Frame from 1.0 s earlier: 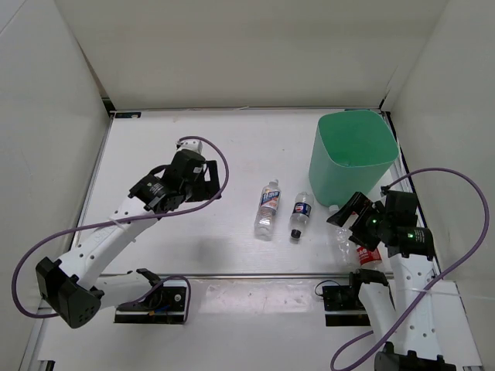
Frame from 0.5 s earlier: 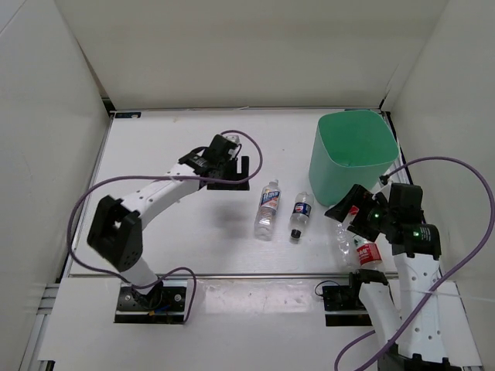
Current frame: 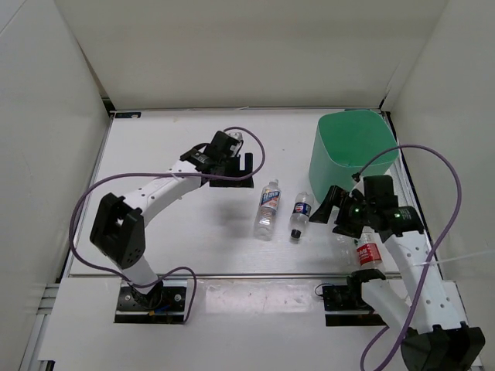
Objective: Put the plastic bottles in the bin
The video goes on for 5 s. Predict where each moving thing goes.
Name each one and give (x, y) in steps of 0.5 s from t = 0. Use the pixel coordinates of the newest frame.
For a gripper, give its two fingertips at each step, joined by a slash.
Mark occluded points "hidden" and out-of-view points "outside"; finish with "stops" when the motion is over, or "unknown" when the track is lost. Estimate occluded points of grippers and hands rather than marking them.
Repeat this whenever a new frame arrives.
small bottle with black cap and dark blue label: (301, 215) (301, 215) (300, 214) (299, 214) (295, 214) (296, 202) (330, 155) (350, 139) (341, 166) stops
robot's left gripper: (228, 185)/(252, 185) (205, 195)/(231, 196) (194, 208)/(220, 209) (191, 212)/(218, 213) (191, 210)/(217, 210) (192, 207)/(218, 206) (196, 205)/(222, 204) (221, 186)/(246, 187) (239, 191)/(262, 192) (250, 196)/(271, 196) (261, 200)/(282, 200)
robot's right gripper: (311, 218)/(333, 229) (293, 233)/(319, 239) (285, 223)/(309, 229) (289, 220)/(305, 224) (287, 226)/(303, 228) (287, 220)/(305, 221) (313, 150)/(332, 157) (343, 135)/(359, 144) (336, 132)/(363, 147) (335, 138)/(363, 153) (336, 143)/(363, 157)

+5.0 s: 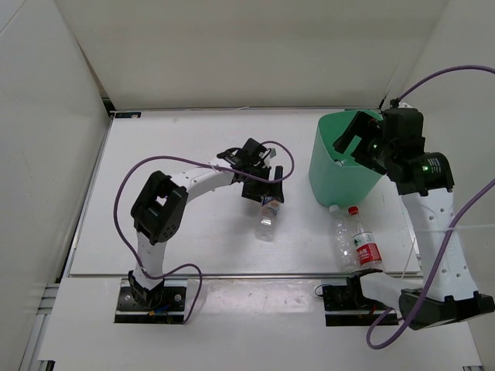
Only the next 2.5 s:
clear bottle with blue and orange label: (268, 211) (284, 172) (301, 128) (319, 83) (366, 100) (389, 118)
robot's left gripper: (261, 200)/(282, 201) (265, 205)/(281, 205) (273, 139)/(292, 139) (307, 82)/(328, 80) (334, 106)/(357, 109) (317, 119)/(341, 124)
robot's right gripper: (336, 143)/(364, 158) (341, 156)/(369, 170) (349, 155)/(377, 171) (374, 158)/(403, 178) (385, 170)/(416, 189) (380, 176)/(409, 197)

